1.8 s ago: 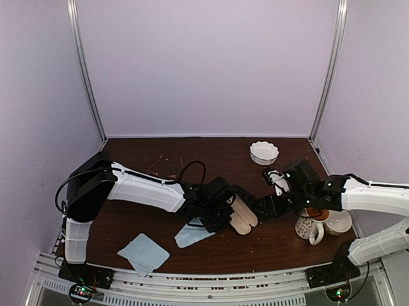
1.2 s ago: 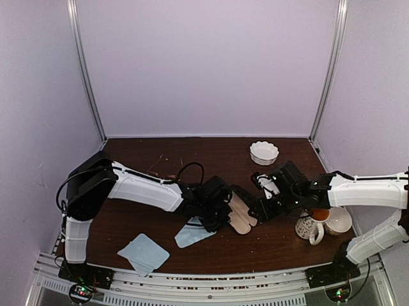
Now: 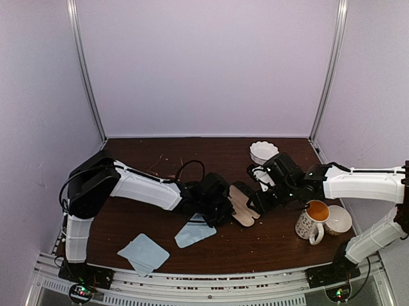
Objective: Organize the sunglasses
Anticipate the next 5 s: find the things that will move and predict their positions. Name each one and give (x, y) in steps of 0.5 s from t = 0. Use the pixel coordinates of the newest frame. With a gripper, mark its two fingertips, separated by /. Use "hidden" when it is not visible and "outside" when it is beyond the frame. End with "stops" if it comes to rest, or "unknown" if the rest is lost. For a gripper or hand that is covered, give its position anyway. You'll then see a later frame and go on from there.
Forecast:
robot's left gripper: (228, 219)/(235, 213) (221, 216)/(232, 205) (178, 194)/(196, 187) (121, 191)/(151, 194) (146, 208)/(165, 225) (173, 230)/(183, 249) (187, 236)/(192, 252) (183, 236)/(188, 249) (186, 239)/(189, 244) (189, 241)/(189, 241) (184, 246)/(184, 246)
robot's right gripper: (248, 205)/(258, 199) (249, 203)/(261, 197) (250, 196)/(261, 190) (250, 188)/(262, 183) (254, 181)/(267, 176) (260, 187)/(273, 181) (262, 191)/(275, 185) (260, 193)/(273, 186) (259, 193)/(272, 187) (255, 194)/(268, 188) (240, 216)/(251, 199)

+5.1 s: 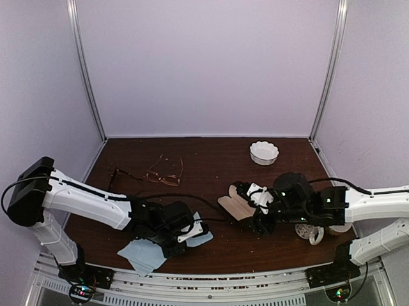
robot's left gripper: (184, 247)/(184, 247) (177, 248)/(177, 248) (179, 246)/(179, 246) (181, 247)/(181, 247) (181, 246)/(181, 246) (179, 244)/(179, 244) (178, 241)/(178, 241) (178, 241)/(178, 241) (179, 241)/(179, 241) (179, 241)/(179, 241) (182, 227)/(182, 227)
robot's right gripper: (239, 223)/(248, 205) (221, 250)/(221, 231) (210, 250)/(211, 226) (220, 245)/(223, 221) (212, 253)/(209, 235) (205, 253)/(203, 237) (204, 247)/(202, 234) (203, 242)/(202, 234) (203, 237)/(203, 237) (202, 236)/(202, 236) (201, 223)/(201, 223)

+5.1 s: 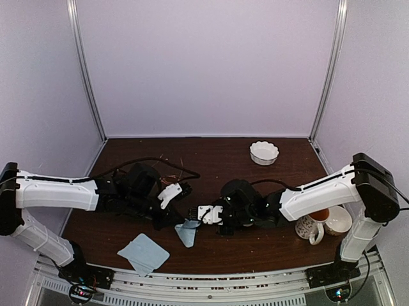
light blue cleaning cloth: (187, 231) (187, 204) (191, 218) (196, 228) (200, 238) (205, 248) stops
robot's left gripper: (183, 221)/(183, 221) (180, 192)/(180, 192) (179, 214)/(179, 214) (191, 234)/(191, 234) (195, 250)/(195, 250) (196, 253)/(196, 253) (195, 251)/(195, 251) (192, 250)/(192, 250) (194, 248)/(194, 248) (193, 246)/(193, 246) (194, 244)/(194, 244)
robot's right gripper: (203, 220)/(203, 220) (199, 196)/(199, 196) (209, 215)/(209, 214) (216, 239)/(216, 239) (223, 258)/(223, 258) (224, 257)/(224, 257) (221, 254)/(221, 254) (221, 248)/(221, 248) (222, 244)/(222, 244) stops

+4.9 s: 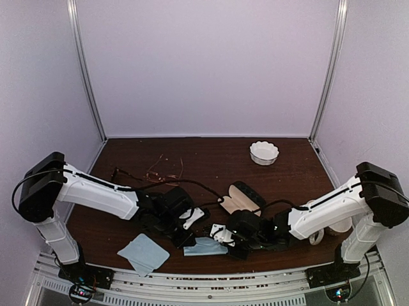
robot's left gripper: (194, 244)/(194, 244) (194, 244)/(194, 244) (193, 242)/(196, 244) (188, 225)/(197, 234) (166, 207)/(179, 221) (133, 166)/(158, 184) (140, 184)/(160, 203) (157, 228)/(168, 246) (176, 241)/(180, 257) (182, 248)/(184, 260) (185, 248)/(186, 259)
robot's right gripper: (222, 243)/(222, 243) (221, 243)/(221, 242) (220, 243)/(222, 238) (219, 232)/(222, 227) (230, 218)/(237, 207) (237, 190)/(262, 166) (243, 205)/(264, 178) (247, 236)/(262, 207) (237, 265)/(244, 235) (236, 268)/(241, 238) (235, 268)/(241, 238)

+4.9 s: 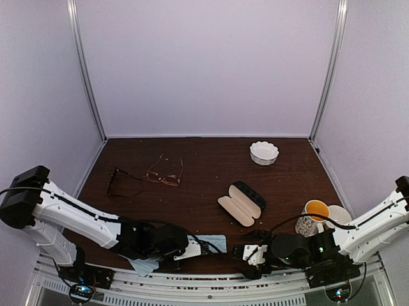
robot's left gripper: (185, 249)/(186, 259) (185, 247)/(186, 256) (183, 247)/(183, 249) (182, 248)/(182, 248) (179, 247)/(179, 247) (179, 247)/(179, 247) (180, 246)/(180, 246) (180, 246)/(180, 246) (180, 245)/(180, 246) (185, 243)/(185, 243) (189, 232)/(189, 232)
robot's right gripper: (235, 268)/(241, 238) (235, 267)/(241, 236) (235, 266)/(242, 236) (234, 268)/(236, 245) (222, 265)/(222, 249) (216, 263)/(216, 251) (215, 255)/(215, 248) (215, 253)/(216, 250) (216, 252)/(216, 251) (222, 251)/(222, 251) (226, 243)/(226, 243)

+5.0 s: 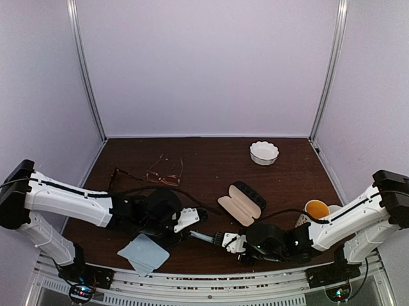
light blue cleaning cloth: (210, 240) (216, 229) (223, 224) (226, 220) (229, 217) (231, 216) (232, 215) (234, 213) stops
robot's left gripper: (189, 233)/(189, 233) (199, 220)/(199, 220) (206, 213)/(206, 213) (209, 209)/(209, 209) (211, 206)/(211, 206) (214, 204)/(214, 204) (216, 201)/(216, 201) (219, 197)/(219, 197) (221, 200)/(221, 200) (224, 198)/(224, 198) (225, 200)/(225, 200)
robot's right gripper: (226, 243)/(226, 243) (232, 235)/(232, 235) (239, 229)/(239, 229) (242, 223)/(242, 222) (244, 220)/(244, 220) (246, 218)/(246, 218) (247, 217)/(248, 217) (250, 216)/(250, 216) (251, 217)/(251, 217) (251, 219)/(251, 218) (252, 220)/(252, 220)

